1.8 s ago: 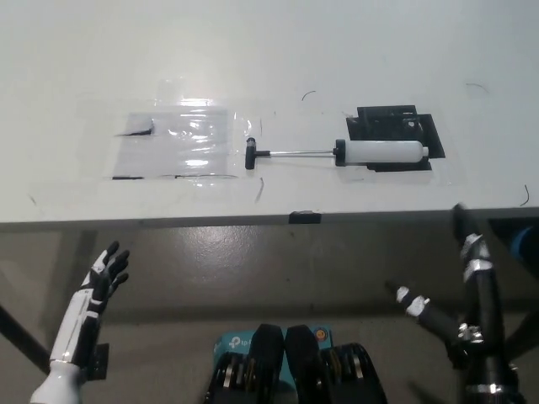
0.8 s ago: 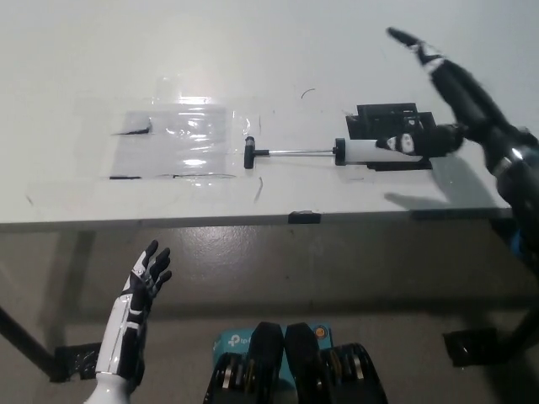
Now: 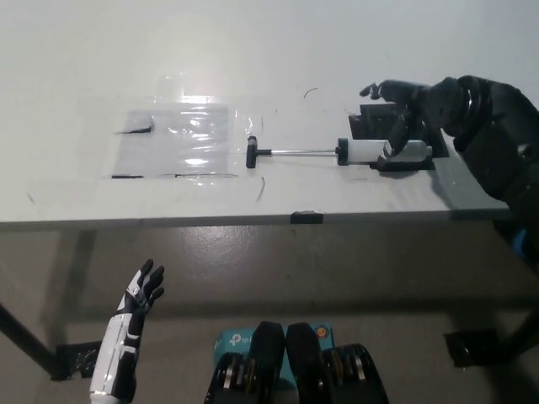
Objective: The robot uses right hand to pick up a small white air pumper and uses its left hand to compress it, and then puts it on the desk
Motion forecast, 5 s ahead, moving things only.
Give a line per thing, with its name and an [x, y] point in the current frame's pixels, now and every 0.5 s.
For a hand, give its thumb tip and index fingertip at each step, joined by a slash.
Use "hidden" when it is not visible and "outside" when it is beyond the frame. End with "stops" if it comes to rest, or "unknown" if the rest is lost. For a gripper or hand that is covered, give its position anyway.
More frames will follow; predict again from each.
small white air pump: [342, 152] [342, 152] [342, 152] [343, 143] [347, 130] [361, 111] [349, 107] [308, 136] [285, 188] [272, 240] [274, 258]
left robot hand: [138, 311]/[150, 260] [138, 311]/[151, 260] [138, 311]/[151, 259] [137, 310]/[150, 258] [136, 308]/[148, 255] [133, 303]/[145, 250] [133, 302]/[144, 248] [123, 286]/[134, 232] [98, 228]/[109, 173] [70, 181]/[85, 123] [73, 202]/[101, 140]
right robot hand: [381, 162]/[361, 93] [375, 177]/[353, 114] [375, 187]/[355, 125] [372, 173]/[355, 123] [371, 159]/[358, 117] [376, 144]/[365, 103] [365, 140]/[352, 97] [331, 166]/[309, 123] [324, 211]/[285, 170] [326, 255]/[269, 214] [327, 269]/[280, 226]

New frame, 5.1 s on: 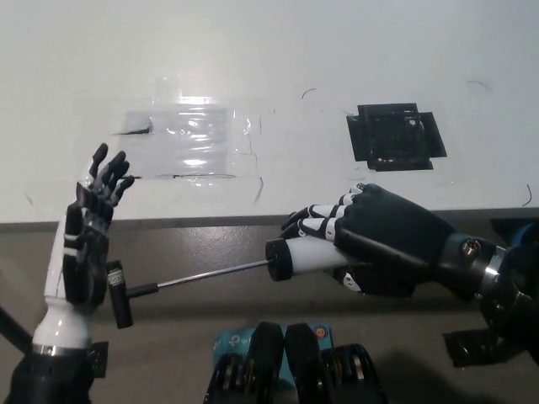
small white air pump: [275, 260] [273, 260] [271, 261] [264, 257] [248, 263] [232, 268] [235, 263] [243, 259] [277, 257] [328, 219] [382, 107]
left robot hand: [74, 207]/[104, 145] [45, 251]/[89, 180] [62, 257]/[118, 174] [69, 252]/[126, 170] [69, 242]/[131, 156] [82, 238]/[139, 157] [128, 232]/[182, 157] [153, 226]/[199, 158] [82, 209]/[122, 147] [13, 228]/[41, 161] [30, 274]/[64, 225]
right robot hand: [328, 271]/[282, 227] [326, 272]/[280, 227] [322, 274]/[278, 231] [316, 270]/[259, 225] [295, 279]/[249, 229] [270, 284]/[226, 238] [257, 280]/[222, 238] [256, 277]/[228, 236] [286, 275]/[242, 234] [334, 239]/[286, 182] [387, 133]/[358, 73]

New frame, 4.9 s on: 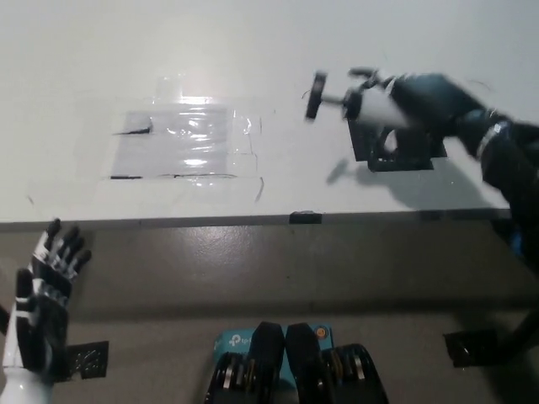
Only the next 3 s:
small white air pump: [376, 109] [403, 102] [396, 112] [390, 121] [389, 125] stops
left robot hand: [24, 270]/[57, 221] [54, 289]/[89, 241] [54, 295]/[90, 246] [55, 300]/[92, 250] [61, 293]/[99, 243] [86, 280]/[117, 228] [96, 284]/[120, 230]
right robot hand: [383, 135]/[350, 72] [403, 125]/[391, 78] [390, 141]/[382, 81] [377, 144]/[381, 67] [370, 146]/[399, 33] [344, 270]/[377, 165] [327, 301]/[370, 207]

